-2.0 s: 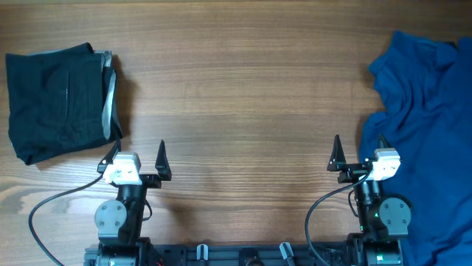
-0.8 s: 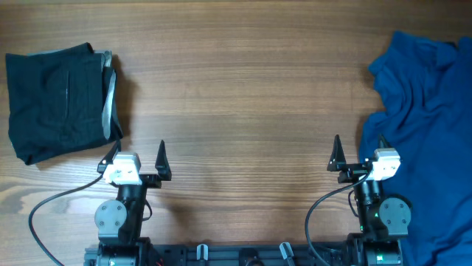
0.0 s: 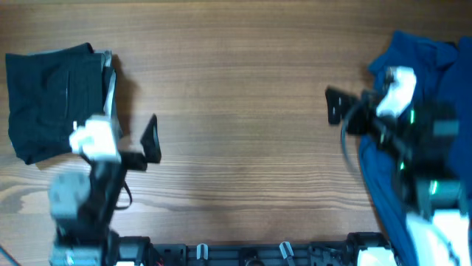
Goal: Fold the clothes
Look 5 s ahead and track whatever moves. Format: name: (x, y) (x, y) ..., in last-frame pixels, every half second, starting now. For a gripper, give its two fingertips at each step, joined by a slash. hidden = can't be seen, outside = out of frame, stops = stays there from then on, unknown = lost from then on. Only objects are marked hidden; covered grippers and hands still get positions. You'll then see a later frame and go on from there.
blue polo shirt: (423, 144) (423, 144) (422, 128) (375, 124) (299, 132) (291, 133) (273, 129) (244, 123) (240, 121) (237, 118) (236, 116)
robot's left gripper: (106, 113)/(153, 117) (137, 87)/(175, 87) (144, 79)/(180, 80) (97, 82)/(141, 80) (81, 83)/(129, 79) (194, 56)/(200, 56) (194, 75)/(194, 75) (204, 50)/(208, 50) (181, 69)/(182, 69) (187, 72)/(198, 69) (186, 79)/(203, 74)
robot's right gripper: (328, 90)/(361, 92) (372, 52)/(396, 70) (382, 70)/(382, 71) (283, 22)/(283, 22) (196, 92)/(223, 80) (303, 53)/(331, 63) (307, 59)/(336, 68) (309, 70)/(339, 79) (314, 75)/(346, 83) (313, 99)/(315, 99) (359, 51)/(361, 52)

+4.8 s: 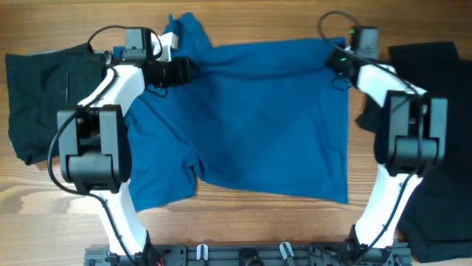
blue polo shirt: (235, 117) (238, 114) (240, 112) (240, 112) (240, 112) (240, 112) (240, 112) (241, 112) (241, 112) (242, 112) (247, 106)
loose black garment: (428, 144) (428, 144) (428, 144) (428, 145) (434, 150) (440, 155) stops
robot's right gripper: (335, 60)/(335, 60) (353, 60)/(357, 64) (346, 106)/(348, 107) (378, 96)/(378, 96) (437, 109)/(439, 111) (351, 89)/(362, 93) (347, 100)/(353, 102) (354, 97)/(355, 97) (362, 94)/(375, 101) (343, 85)/(343, 85) (360, 56)/(363, 60)

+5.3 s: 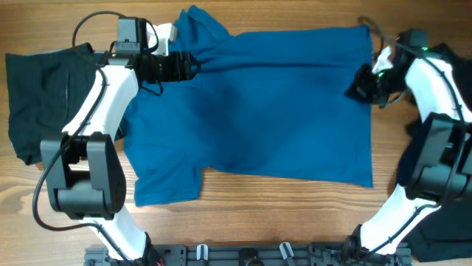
blue polo shirt: (247, 106) (257, 103) (271, 103) (271, 103) (269, 104) (260, 105) (249, 107) (248, 107) (243, 113) (233, 125) (228, 131)
robot's left gripper: (178, 68)/(200, 66) (177, 68)/(201, 66) (164, 93)/(179, 89) (140, 118)/(158, 113) (148, 115)/(165, 111) (134, 115)/(134, 115) (130, 115)/(130, 115) (130, 115)/(130, 115) (128, 102)/(128, 102) (63, 73)/(64, 73) (67, 52)/(67, 52)
robot's right gripper: (346, 94)/(346, 94) (377, 95)/(377, 95) (376, 84)/(383, 90) (359, 86)/(368, 92) (365, 86)/(375, 93) (380, 94)/(396, 101) (357, 128)/(377, 136) (359, 123)/(368, 126) (378, 111)/(378, 111) (432, 102)/(432, 103) (449, 91)/(449, 92)

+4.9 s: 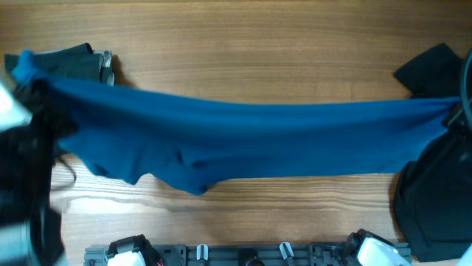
blue polo shirt: (225, 134) (241, 118) (253, 105) (243, 108) (240, 113) (240, 118) (240, 119) (241, 120) (241, 120) (241, 120) (245, 116)
robot's left gripper: (38, 77)/(38, 77) (146, 25)/(168, 23) (141, 79)/(167, 73) (152, 114)/(153, 114) (131, 129)/(139, 126) (153, 76)/(154, 75) (146, 47)/(160, 45) (144, 61)/(166, 56) (163, 55)/(163, 55) (218, 69)/(218, 69) (207, 62)/(212, 63)
robot's right gripper: (455, 105)/(455, 105) (368, 54)/(383, 62) (370, 89)/(389, 100) (356, 118)/(377, 130) (372, 158)/(374, 160) (360, 79)/(364, 82) (355, 76)/(370, 82) (372, 81)/(372, 81) (373, 71)/(373, 71) (290, 88)/(290, 88) (268, 65)/(272, 66)

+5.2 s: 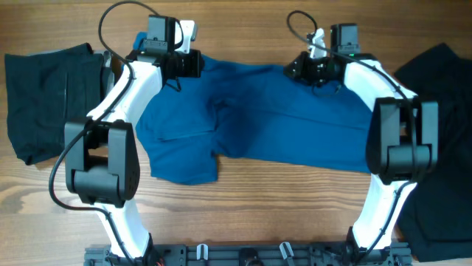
blue polo shirt: (246, 115) (276, 115) (276, 115) (276, 115) (276, 115) (276, 115) (277, 114) (278, 111) (278, 106) (278, 99) (279, 94)
robot's left gripper: (196, 62)/(204, 63) (154, 90)/(174, 88) (171, 144)/(188, 141) (169, 140)/(187, 138) (161, 128)/(179, 125) (166, 159)/(183, 154) (189, 174)/(189, 174) (180, 135)/(181, 135) (180, 136)/(180, 136) (179, 83)/(179, 83) (192, 53)/(192, 53)
robot's right gripper: (284, 74)/(286, 75) (339, 109)/(344, 111) (346, 87)/(358, 92) (351, 101)/(365, 108) (354, 99)/(370, 108) (357, 101)/(374, 110) (359, 102)/(378, 111) (394, 158)/(407, 174) (394, 173)/(395, 174) (410, 130)/(410, 130) (411, 116)/(412, 117)

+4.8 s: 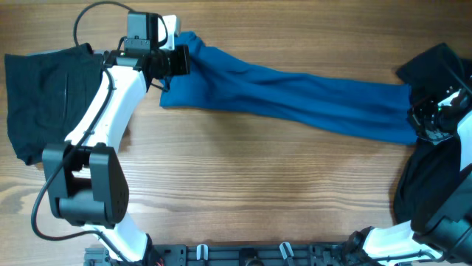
blue polo shirt: (279, 94) (279, 94) (279, 94) (279, 94) (268, 93) (251, 93) stops
robot's left gripper: (189, 58)/(189, 58) (176, 57)/(201, 56) (166, 89)/(190, 86) (197, 72)/(215, 75) (176, 84)/(176, 84) (172, 76)/(175, 75) (152, 70)/(174, 65) (132, 41)/(159, 37) (130, 42)/(158, 38) (131, 49)/(159, 46) (137, 73)/(170, 66)
robot's right gripper: (409, 119)/(410, 119) (408, 100)/(420, 117) (380, 111)/(394, 126) (375, 97)/(392, 110) (382, 110)/(396, 124) (388, 105)/(405, 117) (367, 105)/(384, 113) (404, 112)/(405, 113) (303, 83)/(304, 84) (283, 83)/(285, 84) (247, 105)/(247, 105)

